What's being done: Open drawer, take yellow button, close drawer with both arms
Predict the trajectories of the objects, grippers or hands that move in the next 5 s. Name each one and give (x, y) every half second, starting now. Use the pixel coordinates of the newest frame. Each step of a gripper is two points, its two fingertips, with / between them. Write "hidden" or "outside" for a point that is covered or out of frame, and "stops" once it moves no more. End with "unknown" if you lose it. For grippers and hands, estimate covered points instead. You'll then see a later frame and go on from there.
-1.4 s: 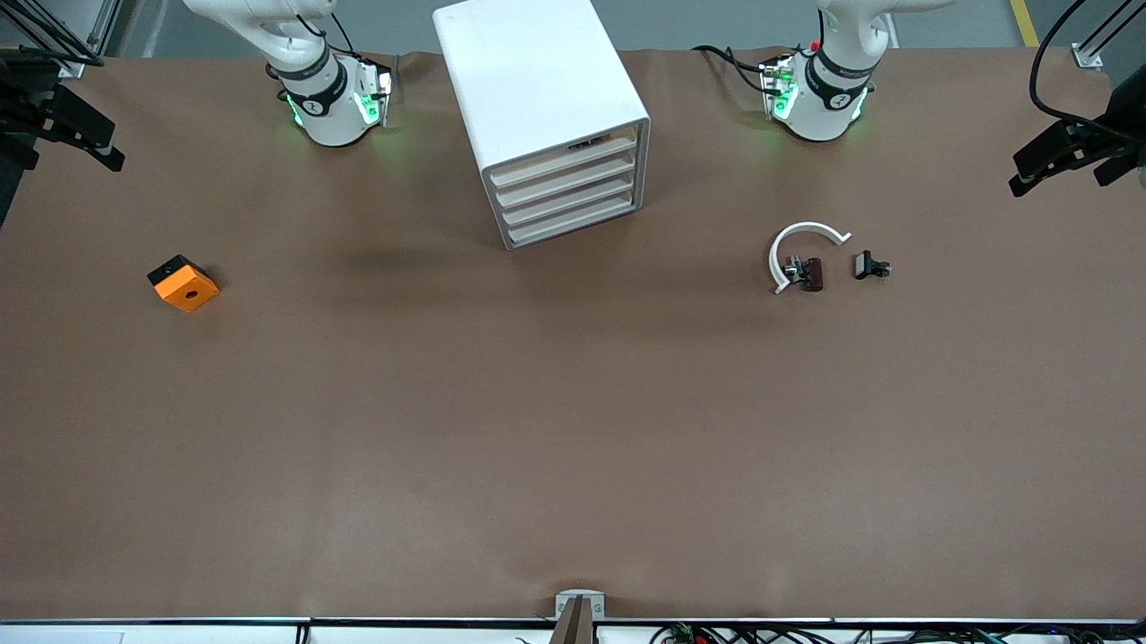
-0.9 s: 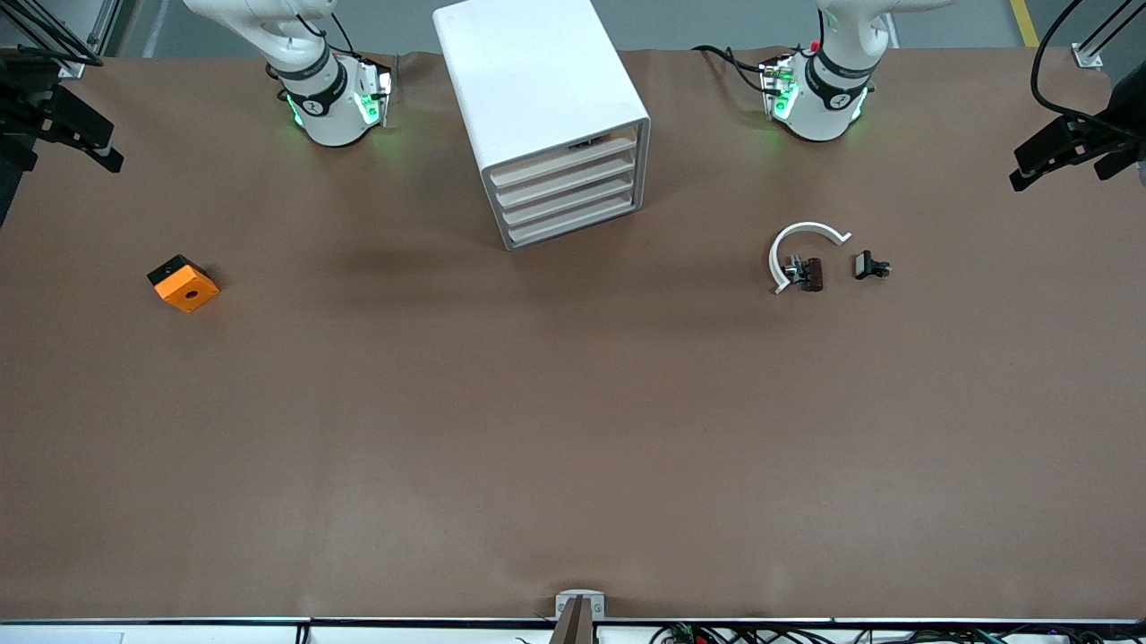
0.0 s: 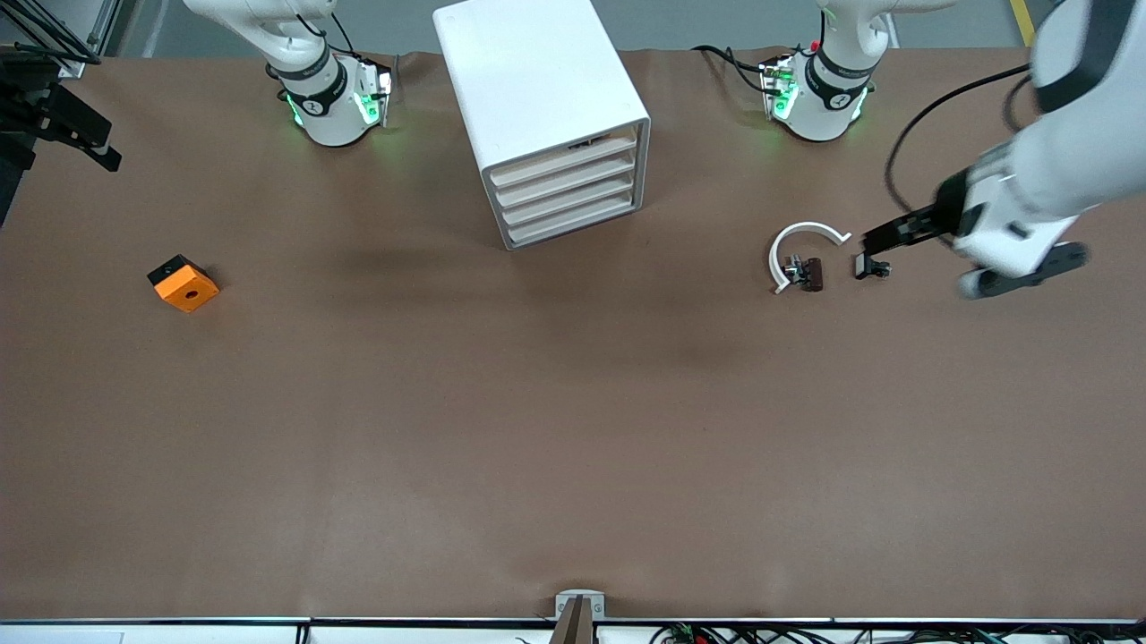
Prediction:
white top drawer: (544, 102) (544, 102) (544, 102) (544, 102) (544, 102) (544, 102) (544, 102) (544, 102) (546, 105) (550, 116) (554, 126)
robot's left gripper: (869, 248)/(928, 228) (752, 268)/(793, 224) (697, 297)/(712, 239) (657, 302)/(651, 247) (627, 277)/(620, 223) (608, 255)/(603, 205) (582, 226)/(578, 183) (562, 207)/(557, 181) (563, 184)/(560, 160) (554, 161)/(552, 152) (557, 164)/(557, 160)
robot's right gripper: (36, 163)/(116, 165) (35, 162)/(115, 165) (35, 162)/(115, 164) (35, 162)/(115, 164) (35, 162)/(115, 164) (36, 162)/(116, 164) (34, 161)/(115, 164) (58, 189)/(133, 192) (86, 220)/(156, 223) (89, 235)/(156, 241) (87, 234)/(154, 242)

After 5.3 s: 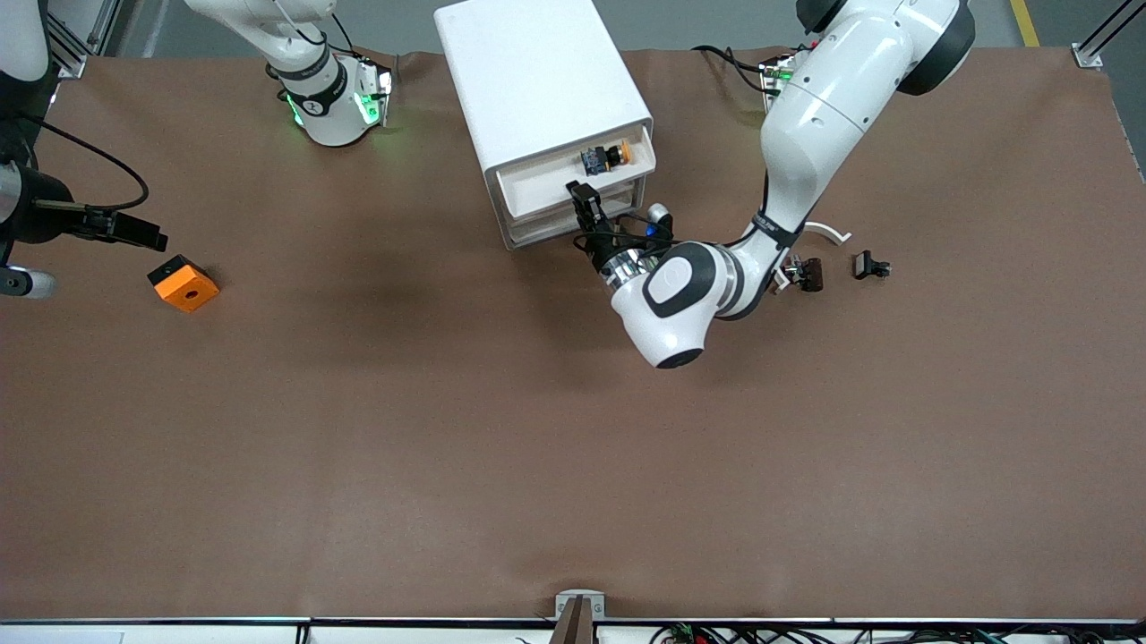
white top drawer: (557, 132) (565, 152) (569, 163) stops
yellow button with black body: (605, 157) (612, 178) (616, 190) stops
robot's left gripper: (570, 186)/(569, 182) (580, 205)/(579, 201) (596, 239)/(593, 222) (667, 275)/(673, 226) (800, 331)/(824, 275) (828, 336)/(871, 292) (831, 328)/(879, 289) (826, 311)/(877, 280) (790, 290)/(845, 265) (754, 278)/(807, 257) (705, 271)/(754, 248)
robot's right gripper: (97, 232)/(163, 243) (187, 218)/(245, 247) (304, 194)/(350, 237) (404, 173)/(439, 222) (490, 158)/(513, 210) (537, 163)/(551, 216) (573, 172)/(585, 224) (588, 173)/(602, 223) (601, 183)/(611, 215) (609, 177)/(618, 205) (613, 176)/(621, 196)

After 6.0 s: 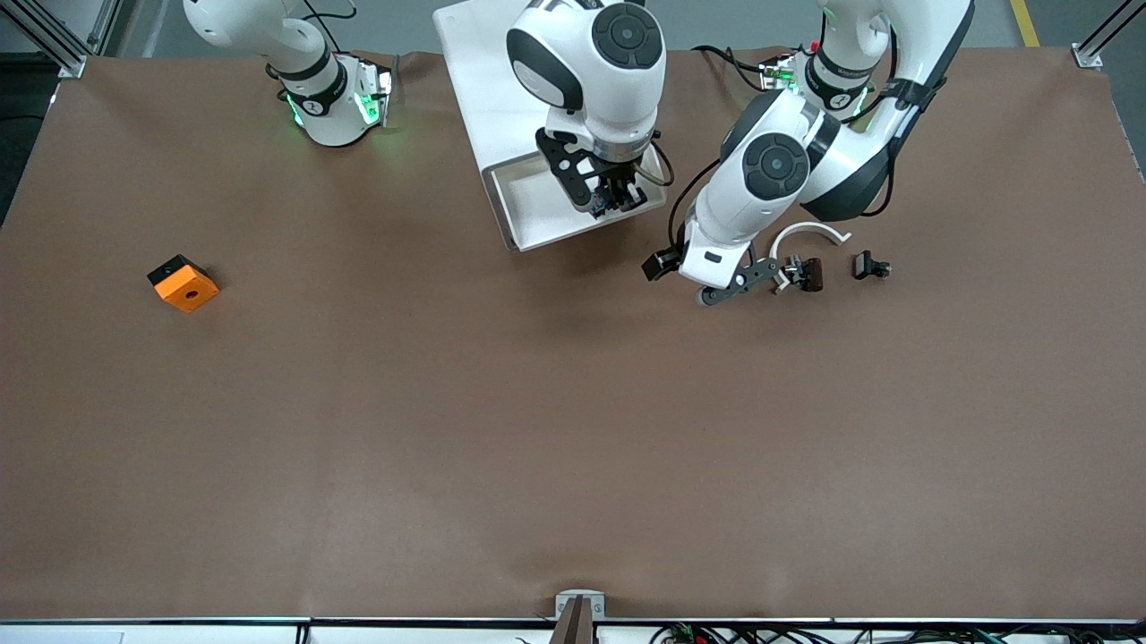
white top drawer: (569, 163) (569, 163) (568, 161) (566, 157) (553, 126) (547, 110) stops
yellow button with black body: (616, 190) (568, 221) (484, 268) (355, 337) (274, 365) (239, 370) (218, 375) (225, 379) (236, 377) stops
robot's left gripper: (655, 274)/(700, 253) (638, 263)/(684, 244) (619, 251)/(663, 230) (600, 237)/(645, 216) (573, 207)/(618, 188) (552, 184)/(596, 166) (545, 186)/(588, 167) (589, 263)/(631, 236) (698, 341)/(738, 307) (813, 363)/(859, 331) (897, 318)/(956, 294)
robot's right gripper: (604, 186)/(616, 204) (566, 204)/(587, 215) (464, 273)/(489, 280) (342, 327)/(368, 331) (264, 356)/(287, 360) (218, 359)/(239, 364) (207, 372)/(227, 375) (215, 376)/(235, 379) (223, 373)/(242, 376) (211, 373)/(246, 378) (165, 352)/(215, 359)

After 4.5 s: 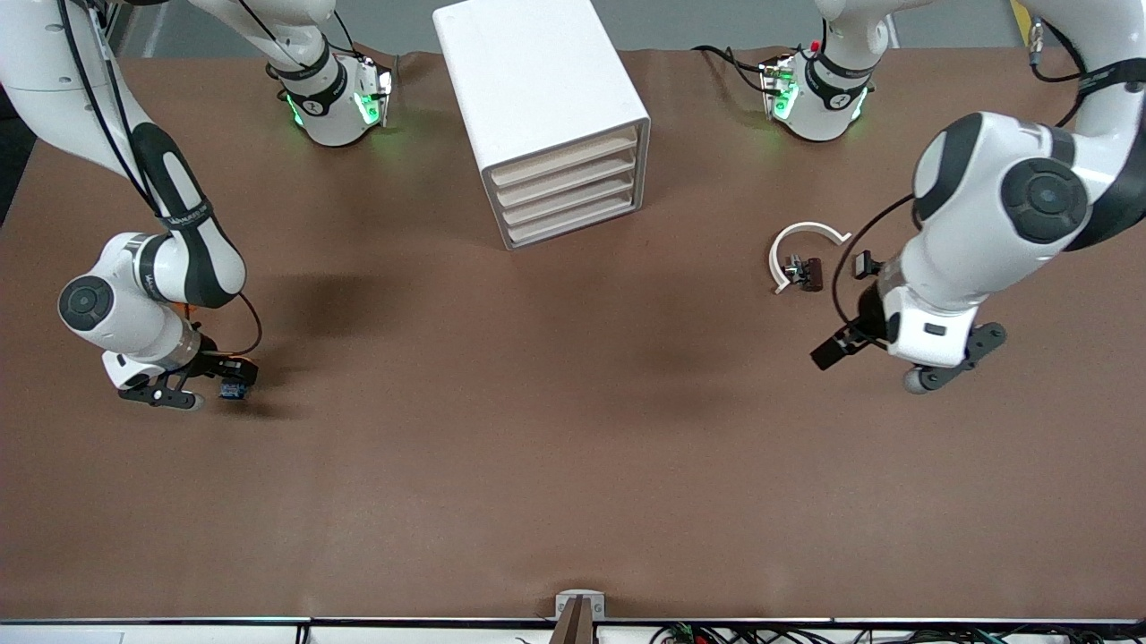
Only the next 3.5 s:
robot's left gripper: (822, 362)/(868, 330) (900, 315)/(960, 291) (955, 278)/(1024, 262) (999, 215)/(1072, 203) (1006, 190)/(1082, 178) (981, 200)/(1053, 185) (996, 216)/(1072, 201) (967, 207)/(1048, 205)
robot's right gripper: (209, 372)/(246, 378) (160, 347)/(210, 355) (106, 273)/(166, 281) (76, 234)/(145, 240) (13, 185)/(94, 193) (27, 180)/(104, 191) (53, 182)/(126, 191) (43, 175)/(115, 183)

